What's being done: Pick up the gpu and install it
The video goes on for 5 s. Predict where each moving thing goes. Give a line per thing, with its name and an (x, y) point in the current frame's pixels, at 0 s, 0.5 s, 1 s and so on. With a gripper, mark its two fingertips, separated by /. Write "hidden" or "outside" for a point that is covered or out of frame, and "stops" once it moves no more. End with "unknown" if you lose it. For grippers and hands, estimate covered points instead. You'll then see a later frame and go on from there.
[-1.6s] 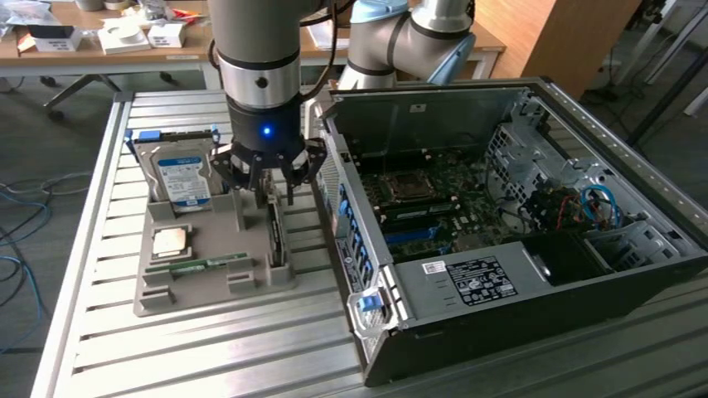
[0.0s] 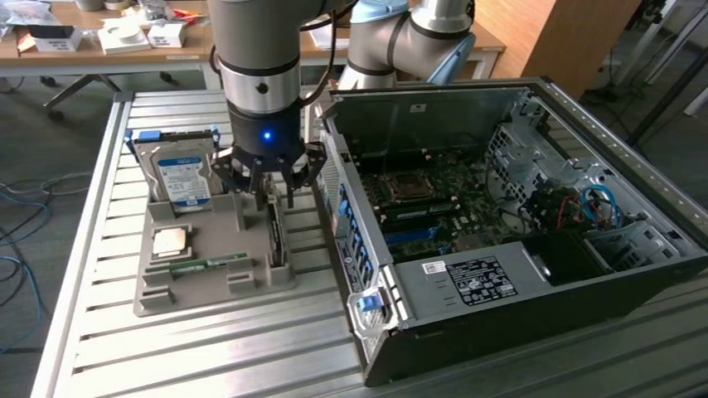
gripper: (289, 205)/(261, 207) (289, 206)/(261, 209) (289, 207)/(261, 210) (289, 207)/(262, 210) (289, 209)/(262, 211) (289, 211)/(262, 213) (289, 213)/(262, 216) (289, 215)/(262, 218) stops

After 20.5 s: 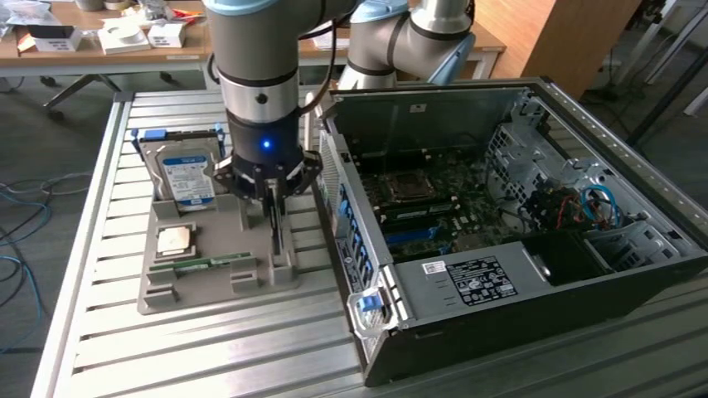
graphics card: (274, 211) (274, 208) (274, 205) (274, 202) (274, 199) (274, 196) (274, 193) (274, 189) (274, 185) (274, 182) (275, 177)
gripper: (280, 212)/(268, 213) (280, 209)/(268, 210) (280, 206)/(267, 207) (280, 202)/(267, 204) (280, 199)/(267, 200) (280, 196)/(267, 197) (280, 193)/(267, 194) (280, 189)/(267, 190) (280, 185)/(267, 187) (281, 182)/(267, 183) (281, 178)/(267, 179)

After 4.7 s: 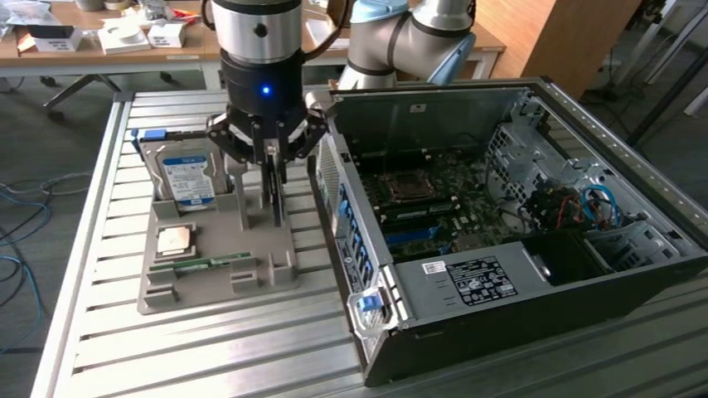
graphics card: (274, 180) (275, 176) (275, 171) (275, 167) (276, 161) (276, 156) (276, 150) (276, 145) (277, 139) (277, 133) (277, 126)
gripper: (281, 180)/(267, 181) (281, 176)/(267, 177) (281, 172)/(268, 173) (282, 167)/(268, 168) (282, 162)/(268, 163) (282, 157)/(268, 159) (282, 152)/(268, 153) (282, 146)/(268, 147) (282, 140)/(267, 141) (282, 134)/(267, 135) (282, 128)/(267, 129)

